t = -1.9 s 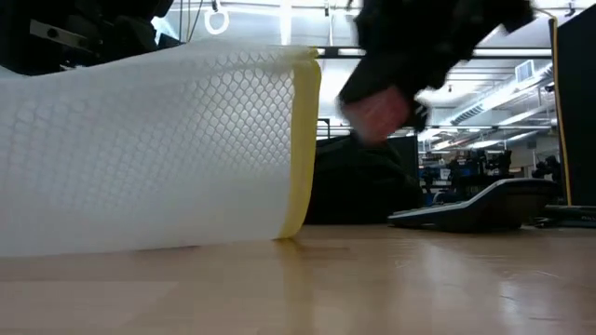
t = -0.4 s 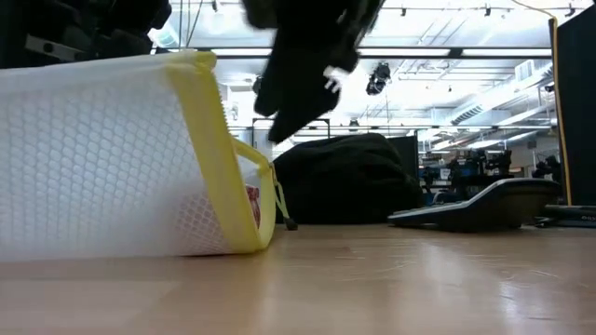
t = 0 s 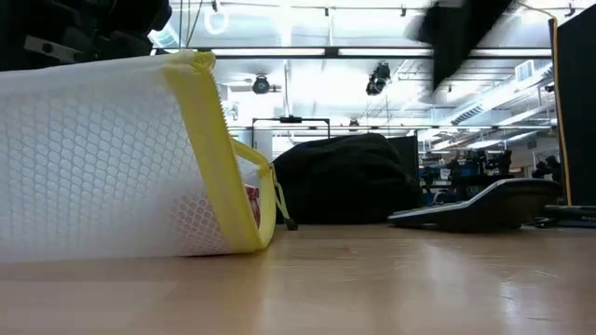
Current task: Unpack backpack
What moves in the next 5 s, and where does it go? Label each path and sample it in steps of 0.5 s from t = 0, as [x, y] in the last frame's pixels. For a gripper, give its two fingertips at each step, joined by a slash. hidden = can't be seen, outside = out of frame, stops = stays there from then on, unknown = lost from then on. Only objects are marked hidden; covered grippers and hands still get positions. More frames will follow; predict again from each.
round red patterned tin: [216, 220] [216, 220] [216, 220] [216, 220] [216, 220] [216, 220] [216, 220] [143, 223] [117, 224] [107, 225] [98, 225]
box of playing cards: hidden hidden hidden hidden hidden [443, 88] [285, 125] hidden hidden hidden [137, 195]
robot's right gripper: [450, 75]/[427, 98] outside outside outside outside [435, 76]/[399, 104] [236, 102]/[244, 126] [173, 100]/[192, 132] [146, 153]/[173, 174] [141, 139]/[168, 163] [142, 140]/[176, 166]

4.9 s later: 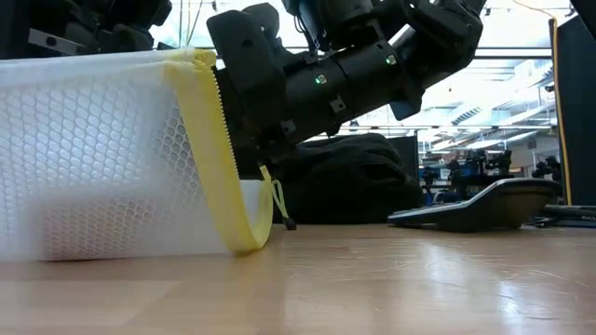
round red patterned tin: [99, 225] [95, 226] [86, 226] [69, 227] [52, 228] [45, 229] [45, 229] [43, 229] [41, 229] [28, 229] [9, 229]
box of playing cards: [126, 193] [180, 207] [238, 231] hidden hidden hidden hidden hidden hidden hidden hidden
robot's left gripper: [205, 95]/[205, 95] [203, 99]/[203, 99] [201, 103]/[201, 103] stops
robot's right gripper: [147, 145]/[175, 167] [142, 121]/[168, 157] [194, 79]/[214, 128] [343, 198]/[336, 201] [295, 227]/[295, 227] [232, 173]/[232, 173] [268, 188]/[268, 188] [216, 189]/[216, 189] [241, 167]/[241, 167] [267, 202]/[267, 202] [210, 215]/[210, 215]

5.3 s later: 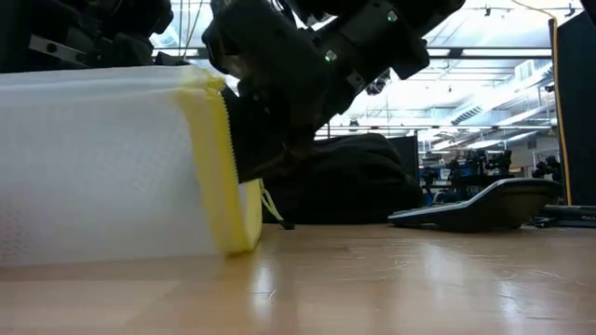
white mesh pouch with yellow zipper: [122, 167] [123, 174] [124, 175] [124, 175] [124, 175] [126, 173] [130, 165] [133, 152] [133, 144] [132, 142] [129, 149]
round red patterned tin: [2, 228] [6, 226] [7, 225] [9, 225] [10, 225] [14, 225] [20, 226] [22, 227] [19, 223] [11, 220] [33, 196]
black and silver calculator: [480, 207] [480, 207] [480, 207] [480, 207] [480, 207] [475, 196] [426, 145] [332, 98] [251, 110] [154, 126] [161, 144]
robot's left gripper: [203, 106]/[203, 106] [199, 129]/[199, 129] [202, 125]/[202, 125] [202, 125]/[202, 125] [202, 125]/[202, 125] [202, 124]/[202, 124] [208, 101]/[208, 101] [201, 74]/[201, 74] stops
robot's right gripper: [180, 190]/[180, 190] [275, 169]/[275, 169] [437, 137]/[436, 137] [541, 174]/[499, 160] [534, 216]/[498, 191] [508, 200]/[506, 198] [455, 133]/[454, 133] [388, 53]/[388, 53] [277, 84]/[277, 84] [170, 119]/[170, 119] [187, 147]/[187, 147]

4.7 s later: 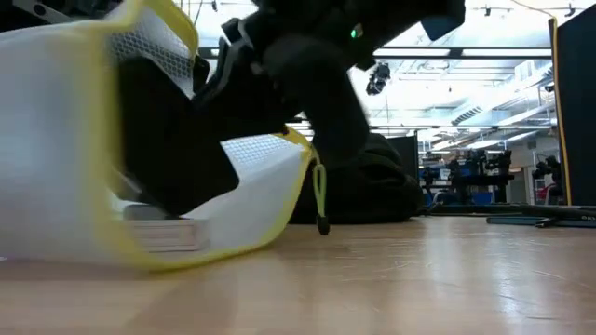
white mesh pouch with yellow zipper: [135, 141] [126, 154] [132, 148] stops
box of playing cards: [140, 234] [114, 233] [163, 233] stops
black and silver calculator: [154, 138] [166, 149] [168, 172] [182, 187] stops
black pen: [587, 213] [587, 213] [587, 213] [587, 213] [587, 213] [587, 213] [587, 213] [587, 213] [587, 213] [587, 212] [496, 146]
robot's left gripper: [200, 69]/[200, 69] [201, 68]/[201, 68] [198, 77]/[198, 77] [197, 82]/[197, 82] stops
robot's right gripper: [171, 137]/[171, 137] [190, 150]/[190, 150] [190, 157]/[193, 138] [211, 106]/[219, 77] [336, 28]/[335, 29] [511, 114]/[509, 109] [559, 161]/[552, 148] [539, 181]/[537, 175] [566, 220]/[563, 214] [573, 220]/[572, 219] [477, 149]/[477, 149]

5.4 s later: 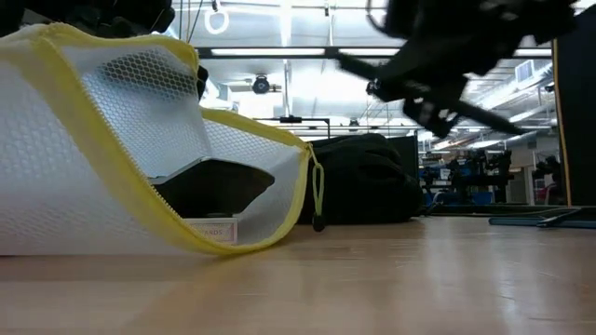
white mesh pouch with yellow zipper: [133, 151] [133, 151] [133, 151] [134, 151] [134, 151] [135, 152] [135, 152] [134, 151] [134, 151] [133, 152] [137, 178]
black pen: [424, 93] [326, 118] [279, 107] [252, 111] [225, 114] [197, 118] [158, 179] stops
robot's left gripper: [202, 87]/[202, 87] [202, 89]/[202, 89] [202, 90]/[202, 90] [203, 87]/[203, 87] [205, 82]/[205, 82] [206, 80]/[206, 80] [206, 81]/[206, 81] [203, 87]/[203, 87] [203, 87]/[203, 87] [213, 94]/[205, 89] [232, 106]/[220, 97]
robot's right gripper: [381, 82]/[381, 83] [283, 117]/[283, 119] [260, 113]/[260, 114] [230, 126]/[229, 125] [198, 126]/[197, 125] [191, 127]/[187, 121] [209, 127]/[198, 109] [287, 89]/[281, 84] [328, 172]/[327, 169] [322, 165]/[321, 163] [349, 177]/[350, 174]

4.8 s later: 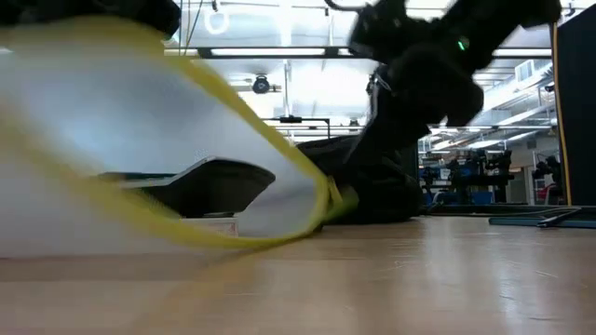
white mesh pouch with yellow zipper: [130, 154] [144, 203] [144, 203] [143, 203] stops
robot's left gripper: [226, 105]/[211, 96] [242, 77]/[233, 59] [250, 93]/[242, 77] [254, 89]/[246, 72] [254, 89]/[246, 73] [252, 96]/[244, 81] stops
robot's right gripper: [343, 164]/[343, 162] [349, 188]/[352, 185] [357, 193]/[353, 187] [340, 236]/[337, 230] [300, 214]/[299, 207] [318, 213]/[321, 210] [308, 206]/[313, 204] [306, 205]/[311, 205] [308, 205]/[311, 205] [297, 153]/[300, 153] [311, 193]/[315, 192]

